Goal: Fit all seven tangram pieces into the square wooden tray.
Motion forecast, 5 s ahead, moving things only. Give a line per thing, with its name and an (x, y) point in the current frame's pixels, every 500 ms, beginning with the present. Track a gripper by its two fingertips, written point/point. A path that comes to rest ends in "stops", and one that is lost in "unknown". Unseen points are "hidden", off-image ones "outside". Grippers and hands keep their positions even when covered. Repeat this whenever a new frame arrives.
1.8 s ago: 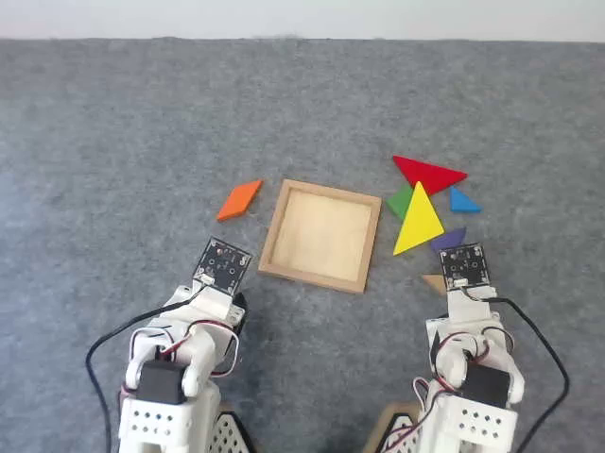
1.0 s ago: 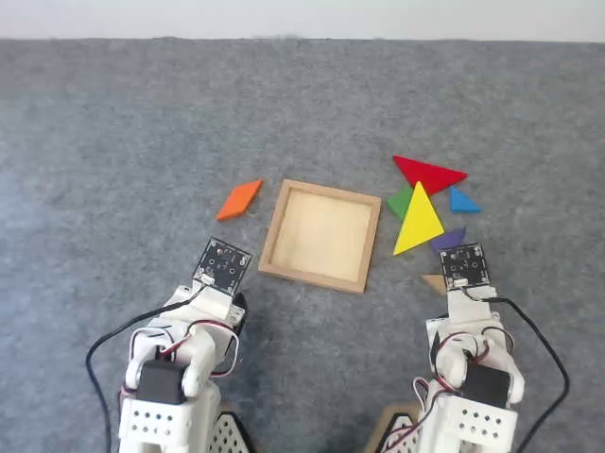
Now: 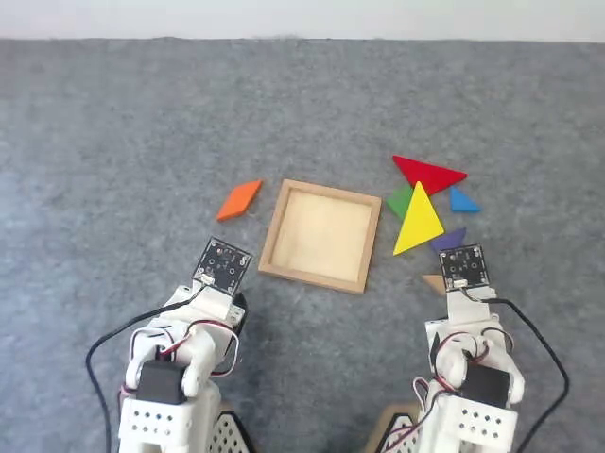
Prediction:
large yellow triangle: (419, 222) (419, 222) (419, 222) (419, 222) (421, 225) (421, 239) (420, 254) (419, 270) (417, 287) (412, 291) (412, 289)
purple triangle: (449, 247) (449, 247) (449, 247) (449, 247) hidden hidden (459, 258) hidden hidden hidden hidden
right gripper: (444, 317)/(455, 315) (527, 245)/(538, 244) (482, 162)/(506, 162) (400, 212)/(428, 205) (411, 220)/(441, 214) (412, 232)/(441, 226) (413, 247)/(440, 239) (414, 264)/(438, 252) (415, 281)/(436, 265) (412, 291)/(431, 271) (411, 292)/(429, 271)

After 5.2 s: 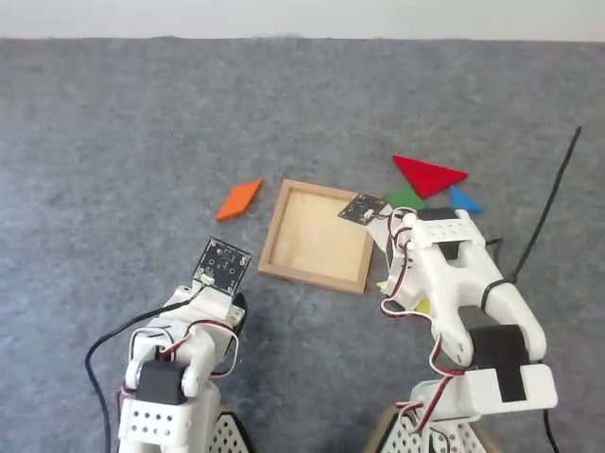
large yellow triangle: (414, 289) (427, 293) (396, 269) (354, 239) (322, 225) (313, 225) (314, 226) (314, 226) (314, 226) (301, 228) (292, 231)
right gripper: (412, 292)/(430, 271) (421, 292)/(440, 272) (387, 265)/(408, 250) (343, 230)/(367, 222) (309, 213)/(336, 211) (299, 206)/(330, 205) (314, 186)/(347, 181) (340, 183)/(372, 169) (351, 215)/(377, 200) (327, 238)/(347, 226) (317, 249)/(334, 237)

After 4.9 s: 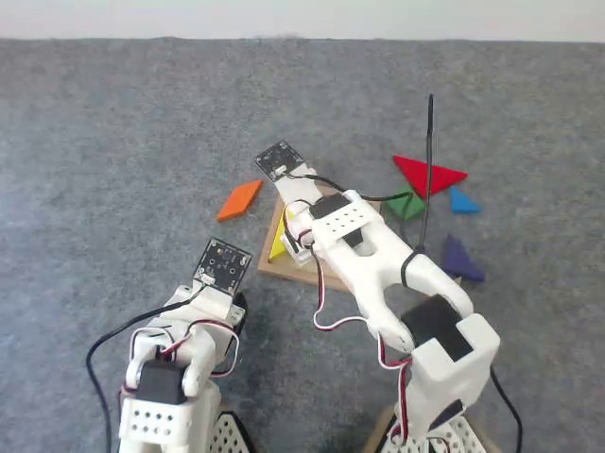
large yellow triangle: (292, 230) (294, 232) (314, 252) (316, 254) stops
large red triangle: (428, 175) (428, 175) (428, 175) (428, 175) (428, 175) (429, 176) (430, 178) (432, 183) stops
square wooden tray: (320, 237) (322, 240) (342, 254) (345, 255) stops
small blue triangle: (462, 202) (462, 202) (462, 202) hidden hidden hidden hidden (471, 210) stops
right gripper: (312, 243)/(329, 230) (337, 275)/(354, 262) (367, 282)/(382, 267) (394, 246)/(409, 225) (421, 209)/(436, 182) (429, 199)/(442, 172) (433, 196)/(442, 169) (439, 201)/(447, 174) (434, 196)/(444, 169) (434, 198)/(442, 170) (437, 203)/(442, 175)

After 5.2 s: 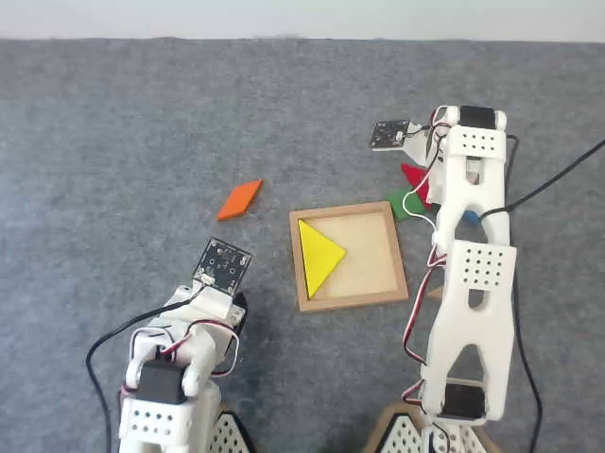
large red triangle: (432, 188) (430, 186) hidden (432, 184) (432, 184) (434, 183) (437, 183) (440, 185) (442, 190) (441, 202) (439, 230)
green square: (406, 203) (401, 201) (394, 195) stops
right gripper: (438, 205)/(442, 176) (424, 207)/(439, 179) (420, 204)/(440, 179) (425, 196)/(447, 175) (413, 193)/(436, 172) (419, 192)/(442, 172) (412, 186)/(439, 170) (413, 181)/(444, 172) (422, 181)/(454, 177) (423, 200)/(453, 193) (423, 227)/(450, 216)

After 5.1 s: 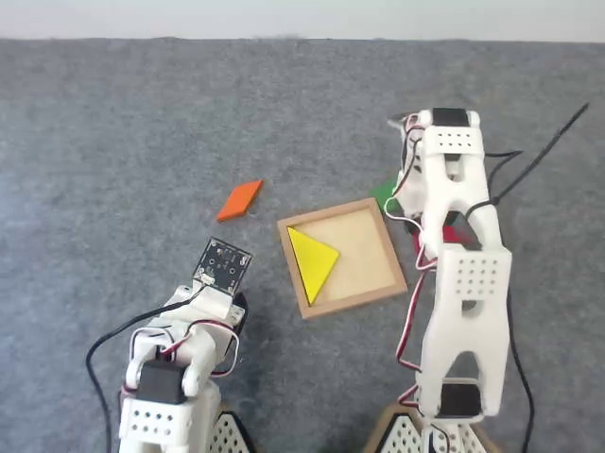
large red triangle: (439, 235) (440, 245) (441, 246) hidden hidden (442, 240) hidden hidden hidden (333, 228) (333, 228)
right gripper: (423, 232)/(450, 221) (421, 247)/(448, 231) (422, 255)/(447, 236) (426, 258)/(448, 236) (427, 252)/(447, 232) (413, 247)/(430, 227) (377, 244)/(385, 222) (341, 242)/(341, 216) stops

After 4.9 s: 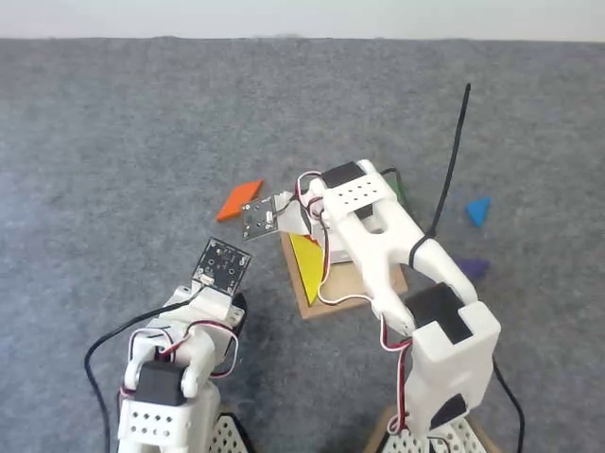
left gripper: (230, 298)/(239, 302) (230, 298)/(239, 302) (230, 298)/(239, 302) (230, 298)/(239, 302) (230, 298)/(239, 302) (230, 298)/(239, 302) (221, 292)/(231, 296) (201, 275)/(212, 280) (180, 258)/(192, 264) (170, 196)/(210, 217) (225, 192)/(259, 203)
right gripper: (340, 243)/(337, 215) (348, 243)/(346, 211) (411, 243)/(430, 219) (443, 268)/(470, 261) (452, 271)/(480, 269) (454, 272)/(481, 270) (452, 275)/(476, 273) (448, 278)/(472, 275) (444, 281)/(467, 278) (437, 281)/(459, 277) (437, 281)/(459, 277)

